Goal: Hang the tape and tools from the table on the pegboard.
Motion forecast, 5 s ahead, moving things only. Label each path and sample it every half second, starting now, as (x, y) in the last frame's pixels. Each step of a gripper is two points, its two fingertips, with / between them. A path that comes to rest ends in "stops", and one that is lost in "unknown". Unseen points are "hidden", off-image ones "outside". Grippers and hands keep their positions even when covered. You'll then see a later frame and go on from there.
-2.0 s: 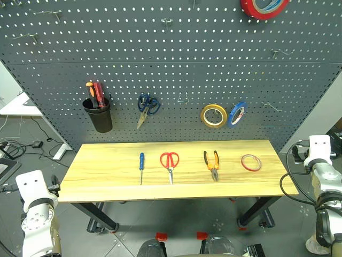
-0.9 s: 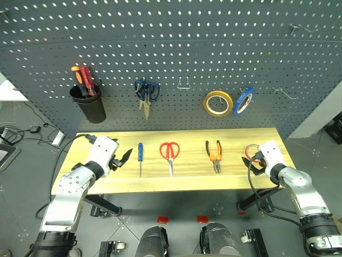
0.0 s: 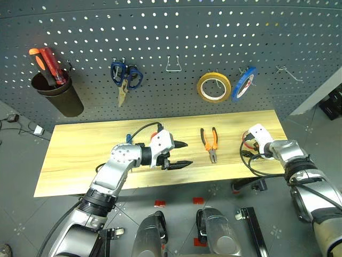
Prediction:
red tape roll: (252, 140) hidden hidden (289, 77) (300, 82) (288, 83) (279, 84) (279, 85) (279, 82) (278, 82) (282, 82)
left gripper: (188, 145)/(193, 162) (191, 147)/(195, 164) (202, 123)/(209, 141) (210, 108)/(218, 127) (216, 107)/(225, 126) (207, 110)/(217, 127) (179, 125)/(187, 141) (145, 145)/(152, 160) (149, 145)/(156, 160) (151, 145)/(158, 160) (146, 137)/(157, 150)
right gripper: (240, 153)/(255, 143) (245, 156)/(250, 147) (253, 116)/(259, 111) (270, 86)/(276, 84) (286, 85)/(295, 84) (268, 94)/(290, 92) (240, 121)/(265, 119) (202, 149)/(225, 146) (199, 142)/(219, 141) (206, 141)/(215, 140) (199, 139)/(214, 139)

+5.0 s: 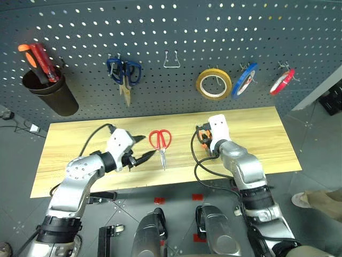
red tape roll: (282, 82) (286, 84) (286, 83) (292, 81) (297, 81) (298, 81) (299, 82) (297, 82) (299, 82) stops
orange-handled pliers: (206, 142) (208, 143) (206, 141) (208, 140) (210, 140) (198, 117) (176, 30) (181, 20) (180, 35) (181, 39) (184, 42)
red-handled scissors: (161, 147) (163, 146) (162, 146) (164, 144) (165, 144) (165, 143) (166, 143) (165, 143) (166, 143) (168, 142) (168, 143)
blue screwdriver: (128, 150) (130, 148) (130, 148) (130, 146) (131, 146) (131, 145) (132, 145) (131, 146) (132, 146) (135, 144) (135, 144)
left gripper: (146, 137)/(157, 150) (138, 139)/(151, 151) (147, 147)/(154, 163) (152, 144)/(158, 162) (153, 144)/(159, 161) (145, 138)/(155, 153) (133, 116)/(149, 127) (147, 104)/(162, 116) (149, 109)/(163, 120) (149, 111)/(163, 123) (153, 125)/(168, 132)
right gripper: (199, 139)/(214, 139) (198, 141)/(216, 140) (196, 140)/(216, 139) (201, 143)/(219, 141) (205, 139)/(214, 139) (192, 120)/(203, 118) (167, 35)/(181, 31) (171, 24)/(186, 19) (174, 46)/(191, 36) (180, 53)/(205, 43) (179, 88)/(200, 76)

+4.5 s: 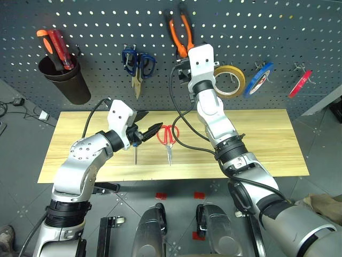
red tape roll: (300, 84) (300, 84) (300, 84) (301, 84) (299, 84) (299, 84) (301, 86) (297, 86) (293, 86) stops
orange-handled pliers: (181, 39) (184, 42) (186, 45) (189, 48) (188, 49) (187, 49) (190, 49) (188, 51) (184, 53) stops
red-handled scissors: (168, 142) (168, 143) (168, 143) (169, 143) (168, 143) (168, 143) (170, 143) (166, 144) (163, 144) (156, 135) (139, 109)
left gripper: (149, 111)/(163, 123) (153, 125)/(168, 132) (156, 138)/(172, 141) (160, 147)/(177, 147) (161, 147)/(172, 147) (161, 153)/(173, 152) (160, 154)/(178, 157) (160, 152)/(170, 154) (159, 151)/(164, 151) (152, 144)/(156, 145) (133, 120)/(137, 122)
right gripper: (180, 53)/(205, 43) (179, 88)/(200, 76) (179, 122)/(196, 109) (177, 150)/(192, 136) (180, 149)/(194, 138) (180, 152)/(194, 140) (178, 154)/(193, 142) (180, 159)/(193, 145) (181, 163)/(193, 146) (181, 161)/(192, 143) (181, 139)/(197, 117)

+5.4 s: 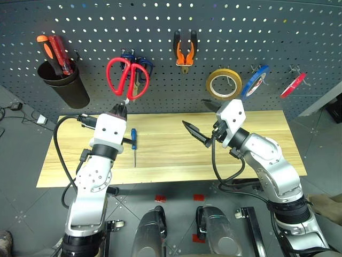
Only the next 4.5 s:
red tape roll: (293, 86) (292, 84) (291, 85) (291, 84) (292, 85) (292, 84) (293, 86) (289, 86) (287, 87) (282, 89)
orange-handled pliers: (185, 52) (183, 52) (183, 52) (183, 52) (184, 52) (182, 51) (186, 52) (184, 53) (183, 54) (180, 58)
red-handled scissors: (127, 89) (135, 85) (133, 82) (133, 81) (128, 82) (131, 81) (136, 80) (135, 81) (132, 82) (128, 85)
blue screwdriver: (134, 146) (133, 147) (133, 147) (132, 147) (133, 146) (119, 143) (81, 86) (42, 37) (47, 63) (48, 76)
left gripper: (121, 104)/(126, 105) (131, 96)/(137, 98) (111, 145)/(134, 147) (116, 142)/(135, 142) (127, 146)/(137, 147) (116, 142)/(121, 144) (76, 91)/(85, 94) (33, 28)/(46, 29) (30, 44)/(51, 45) (40, 67)/(84, 67)
right gripper: (182, 120)/(201, 100) (174, 113)/(194, 93) (170, 139)/(186, 123) (163, 146)/(178, 128) (159, 156)/(173, 137) (159, 150)/(173, 130) (154, 153)/(165, 126) (141, 134)/(155, 107) (137, 116)/(156, 91) (143, 112)/(163, 89)

